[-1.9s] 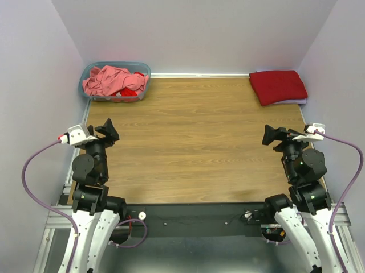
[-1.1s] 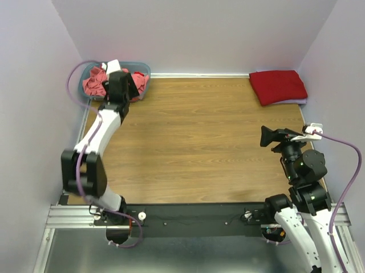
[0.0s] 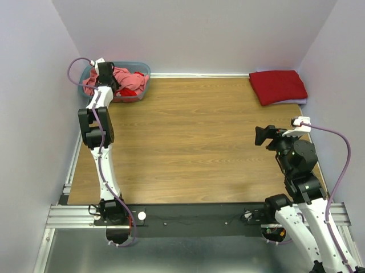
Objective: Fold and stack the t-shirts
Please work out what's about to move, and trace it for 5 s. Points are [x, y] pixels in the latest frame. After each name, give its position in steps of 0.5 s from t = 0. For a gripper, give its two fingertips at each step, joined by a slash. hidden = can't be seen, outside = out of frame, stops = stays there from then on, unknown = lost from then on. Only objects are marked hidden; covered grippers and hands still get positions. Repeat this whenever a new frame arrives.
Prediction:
pink t-shirt: [114, 81] [123, 76] [141, 72] [184, 96] [195, 110] [197, 120] [186, 130] [183, 130] [182, 128] stops
robot's left gripper: [113, 87]/[113, 87] [103, 45]/[103, 45] [143, 24]/[143, 24] [181, 30]/[181, 30] [202, 70]/[202, 70] [200, 57]/[200, 57] [166, 70]/[174, 71] [175, 117]/[185, 118] [187, 157]/[196, 158] [163, 143]/[171, 141] [127, 129]/[136, 126]
robot's right gripper: [258, 126]/[278, 128] [256, 127]/[276, 128] [257, 128]/[276, 128] [258, 128]/[277, 128] [255, 128]/[275, 128] [255, 128]/[274, 128] [251, 129]/[270, 128] [231, 135]/[246, 134] [221, 147]/[231, 147] [199, 156]/[206, 152] [180, 158]/[187, 152]

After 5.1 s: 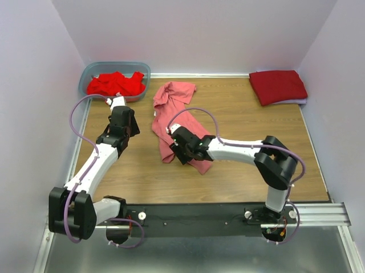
pink t-shirt: [182, 126] [182, 126] [179, 124] [178, 125] [176, 126] [176, 126] [192, 121] stops
robot's left gripper: [125, 128]/[134, 126] [123, 127]/[132, 125] [123, 127]/[132, 124] [121, 126]/[130, 124] [118, 127]/[127, 124] [126, 130]/[135, 128] [147, 138]/[156, 138] [184, 160]/[192, 161] [188, 168]/[196, 169] [186, 166]/[194, 166] [192, 167]/[196, 167]
robot's right gripper: [181, 158]/[187, 152] [183, 156]/[185, 154] [182, 149]/[182, 149] [155, 135]/[156, 135] [177, 140]/[183, 138] [205, 146]/[208, 145] [224, 123]/[228, 124] [217, 135]/[224, 135] [217, 140]/[224, 141] stops

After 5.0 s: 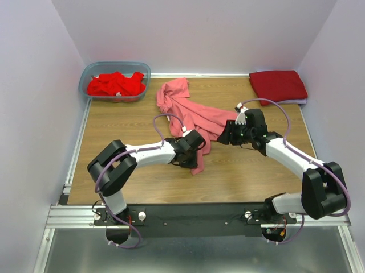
pink t-shirt: [192, 121] [192, 120] [191, 117] [188, 116] [190, 116] [199, 127] [198, 131] stops
robot's left gripper: [192, 167]/[196, 167] [189, 162]/[189, 162] [164, 131]/[164, 131] [145, 125]/[145, 125] [143, 123]/[143, 123] [149, 147]/[149, 147] [140, 145]/[148, 143] [142, 156]/[150, 155] [143, 160]/[150, 158] [149, 157]/[149, 157] [145, 143]/[145, 143]
robot's right gripper: [218, 140]/[225, 140] [216, 140]/[223, 140] [208, 144]/[214, 144] [201, 142]/[205, 143] [214, 111]/[214, 111] [228, 139]/[232, 139] [208, 142]/[214, 141] [204, 143]/[211, 142] [206, 143]/[214, 141] [206, 143]/[216, 140] [222, 144]/[233, 144]

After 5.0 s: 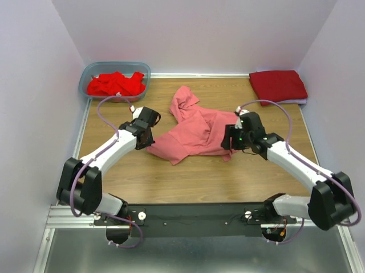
pink t-shirt: [199, 131] [200, 128] [197, 119] [190, 105] [186, 99] [191, 122] [193, 129] [193, 126] [196, 118] stops
robot's left gripper: [145, 143]/[145, 143] [142, 131]/[142, 131] [139, 122]/[139, 122] [124, 111]/[124, 111] [96, 67]/[96, 67] [112, 128]/[112, 128] [115, 129]/[115, 129] [116, 128]/[116, 128] [125, 132]/[125, 132] stops
robot's right gripper: [222, 144]/[233, 144] [227, 152]/[236, 153] [225, 157]/[232, 158] [235, 148]/[235, 148] [271, 80]/[271, 80] [239, 146]/[242, 146] [231, 149]/[237, 151] [237, 136]/[241, 138] [245, 118]/[252, 121] [251, 146]/[260, 149] [247, 152]/[256, 156]

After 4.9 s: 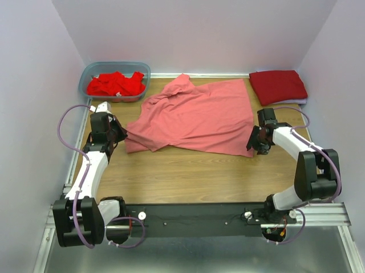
pink t-shirt: [196, 118] [196, 118] [195, 117] [193, 106] [190, 71] [172, 130] [191, 154] [195, 151] [198, 150] [199, 151] [200, 152]
robot's left gripper: [126, 130]/[126, 130] [126, 130]/[126, 130] [126, 129]/[126, 129] [121, 100]/[121, 100] [58, 46]/[58, 46] [11, 68]/[11, 68] [105, 79]/[105, 79] [128, 95]/[128, 95] [133, 103]/[133, 103] [137, 111]/[137, 111] [144, 124]/[144, 124]
robot's right gripper: [248, 150]/[257, 153] [246, 154]/[254, 157] [250, 154]/[250, 154] [255, 106]/[255, 106] [312, 53]/[312, 53] [339, 67]/[339, 67] [273, 90]/[273, 90] [254, 108]/[254, 108] [257, 105]/[257, 105] stops

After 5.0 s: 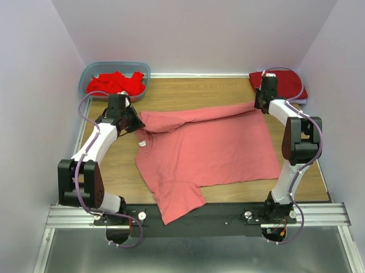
robot's left gripper: [144, 125]/[144, 125] [145, 121]/[145, 121] [145, 130]/[145, 130] [145, 130]/[145, 130] [148, 131]/[148, 131] [149, 116]/[149, 116] [148, 117]/[148, 117] [148, 118]/[148, 118] [147, 117]/[147, 117] [144, 120]/[144, 120] [148, 136]/[148, 136]
robot's right gripper: [260, 105]/[260, 105] [260, 108]/[260, 108] [261, 117]/[261, 117] [260, 116]/[264, 116] [251, 113]/[262, 115] [186, 132]/[192, 127] [173, 135]/[177, 131] [170, 138]/[173, 135] [172, 136]/[172, 136] [173, 133]/[173, 133] [180, 139]/[180, 139]

